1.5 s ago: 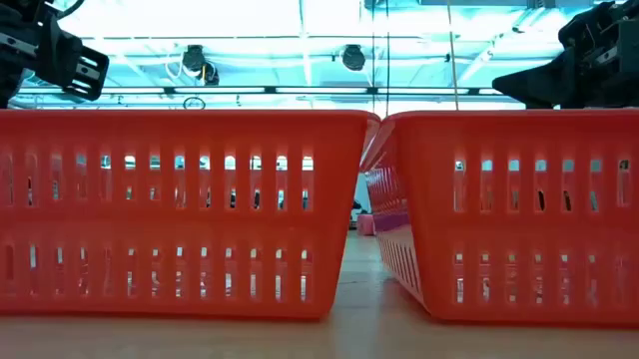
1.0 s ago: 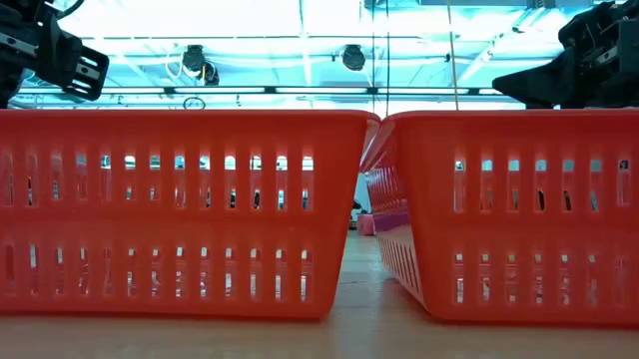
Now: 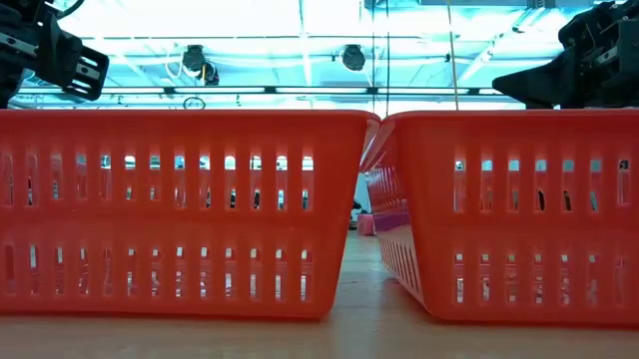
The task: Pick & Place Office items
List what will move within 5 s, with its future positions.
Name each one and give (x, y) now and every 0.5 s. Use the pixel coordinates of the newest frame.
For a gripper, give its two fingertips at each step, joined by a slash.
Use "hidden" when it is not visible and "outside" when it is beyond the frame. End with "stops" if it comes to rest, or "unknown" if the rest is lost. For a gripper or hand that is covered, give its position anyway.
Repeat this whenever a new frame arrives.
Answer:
robot's right gripper: (498, 102)/(498, 102) (498, 102)/(498, 102) (498, 102)/(498, 102) (498, 102)/(498, 102) (498, 102)/(498, 102) (498, 102)/(498, 102) (498, 102)/(498, 102) (498, 102)/(498, 102) (498, 101)/(498, 101) (496, 105)/(496, 105) (485, 106)/(485, 106)

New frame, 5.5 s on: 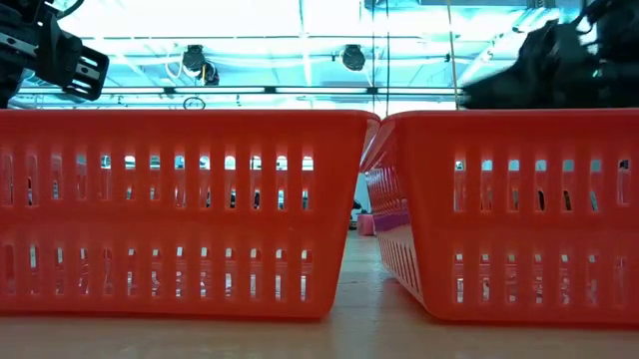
robot's right gripper: (461, 111)/(460, 124) (417, 176)/(427, 177) (390, 216)/(397, 210) (390, 240)/(394, 233) (382, 233)/(388, 229) (381, 231)/(389, 227) (382, 229)/(392, 223) (377, 241)/(386, 234) stops

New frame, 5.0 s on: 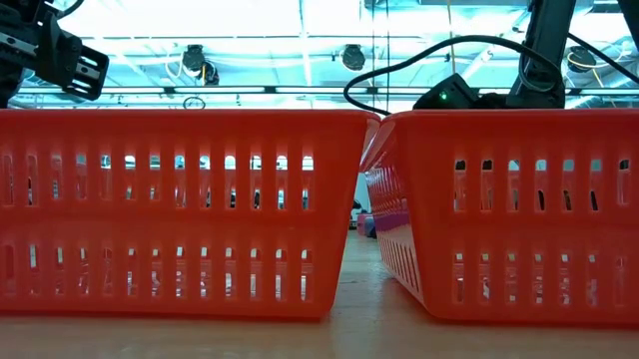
blue and white power bank: (379, 226) (379, 226) (379, 226) (379, 226) (379, 226) (378, 227) (377, 227) (377, 227) (376, 215) (374, 200) (372, 185)
robot's right gripper: (376, 239)/(387, 233) (376, 239)/(386, 233) (376, 239)/(386, 233) (376, 239)/(386, 233) (378, 238)/(385, 234) (376, 238)/(382, 236) (377, 238)/(382, 236) (377, 238)/(382, 236) (376, 239)/(380, 237) (375, 236)/(380, 234) (372, 200)/(376, 200)

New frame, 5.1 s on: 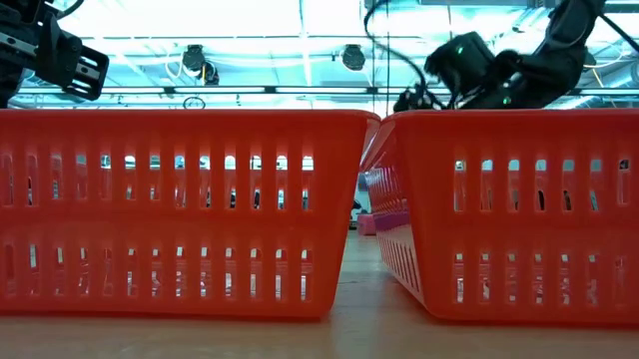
blue and white power bank: (371, 182) (371, 156) (371, 129) (375, 96) (385, 55) (446, 27) (538, 37) (584, 47) (589, 55) (593, 63) (593, 88)
robot's right gripper: (370, 186)/(374, 187) (371, 147)/(373, 151) (368, 130)/(369, 136) (371, 107)/(369, 116) (387, 55)/(378, 70) (448, 2)/(425, 33) (553, 60)/(499, 95) (625, 124)/(553, 148) (622, 116)/(550, 141) (617, 92)/(544, 123) (630, 85)/(537, 127)

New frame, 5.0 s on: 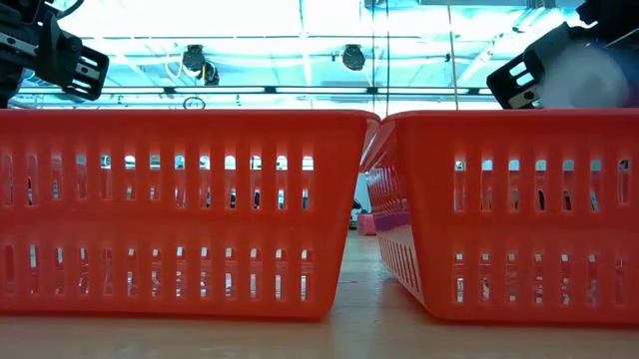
blue and white power bank: (593, 88) hidden (621, 277) stops
red plastic basket: (519, 214) (534, 214) stops
robot's right gripper: (630, 85)/(537, 127) (633, 84)/(533, 129) (607, 90)/(519, 131) (484, 123)/(441, 146) (398, 151)/(383, 161) (365, 168)/(360, 170) (356, 177)/(357, 176) (355, 176)/(360, 173) (363, 178)/(371, 173) (382, 134)/(389, 136) (399, 134)/(403, 138)

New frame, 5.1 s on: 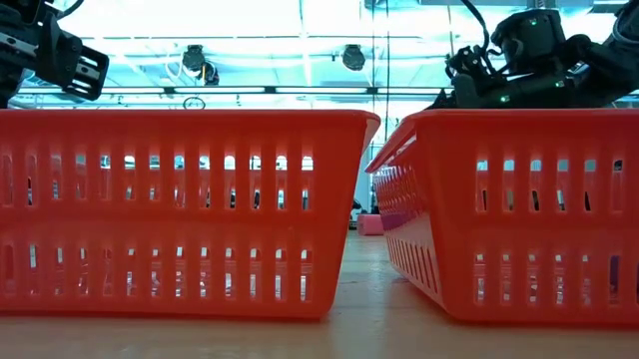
robot's right gripper: (399, 132)/(403, 137) (400, 135)/(403, 139) (388, 153)/(397, 159) (376, 202)/(386, 197) (366, 217)/(371, 210) (374, 240)/(378, 236) (362, 235)/(371, 231) (352, 225)/(367, 224) (358, 235)/(372, 230) stops

